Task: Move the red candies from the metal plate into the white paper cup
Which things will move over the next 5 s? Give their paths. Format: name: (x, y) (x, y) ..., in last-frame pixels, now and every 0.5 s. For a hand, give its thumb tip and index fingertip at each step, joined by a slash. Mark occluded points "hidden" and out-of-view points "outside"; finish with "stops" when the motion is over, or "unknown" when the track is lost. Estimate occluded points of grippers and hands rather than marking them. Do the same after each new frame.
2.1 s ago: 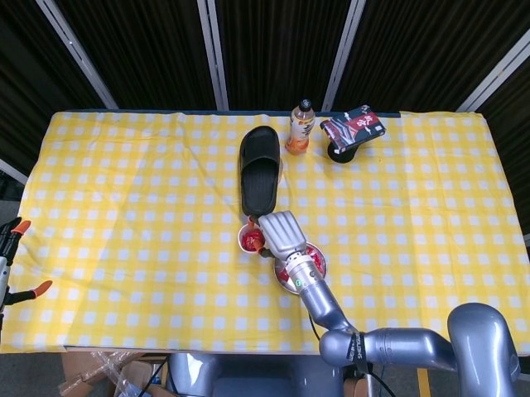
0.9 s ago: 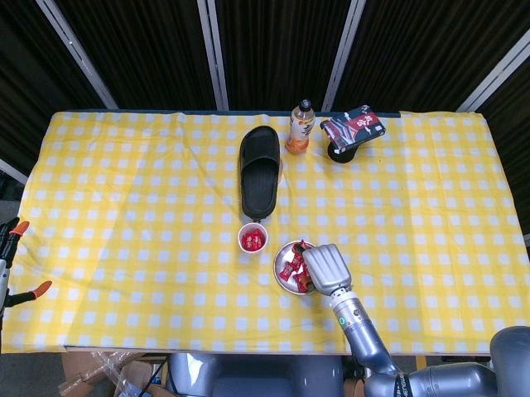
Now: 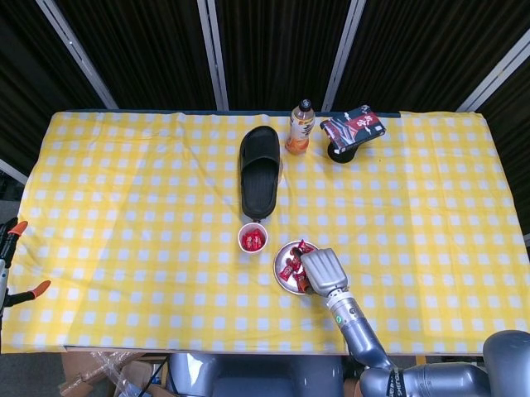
red wrapped candy: (296, 263) (295, 265) (295, 267) (295, 266) (295, 270) (294, 274) (290, 273) (285, 263) (275, 244) (260, 237) (252, 238)
right robot hand: (300, 280)/(295, 259) (299, 277)/(293, 260) (298, 277)/(292, 263) (298, 276)/(291, 261) (301, 276)/(294, 264) (300, 278)/(295, 267) (297, 276)/(292, 266) (293, 266)/(289, 256) (280, 249)/(276, 239) (265, 243)/(260, 233) (258, 241)/(252, 232)

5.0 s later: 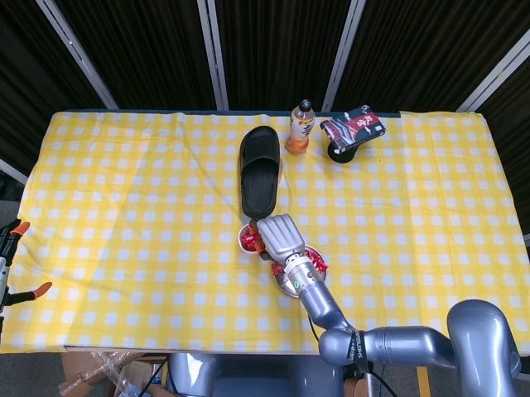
right robot hand: (258, 241)/(252, 232) (258, 243)/(253, 235) (253, 244)/(246, 230) (260, 248)/(251, 228) (285, 263)/(276, 241) (297, 280)/(288, 256) (292, 285)/(284, 260) (283, 281)/(277, 262) (279, 278)/(275, 264) (280, 274)/(277, 266) (280, 265)/(278, 257)

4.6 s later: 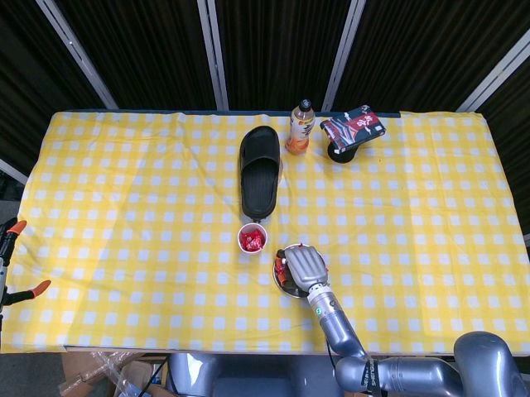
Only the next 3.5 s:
red wrapped candy: (281, 267) (281, 259) (269, 248) (259, 243) (255, 240) (252, 236) stops
right robot hand: (280, 273)/(277, 266) (280, 263)/(278, 255) (266, 254)/(264, 245) (256, 248)/(253, 239) (252, 245)/(250, 234) (252, 245)/(247, 219) (264, 246)/(254, 214) (351, 262)/(345, 215)

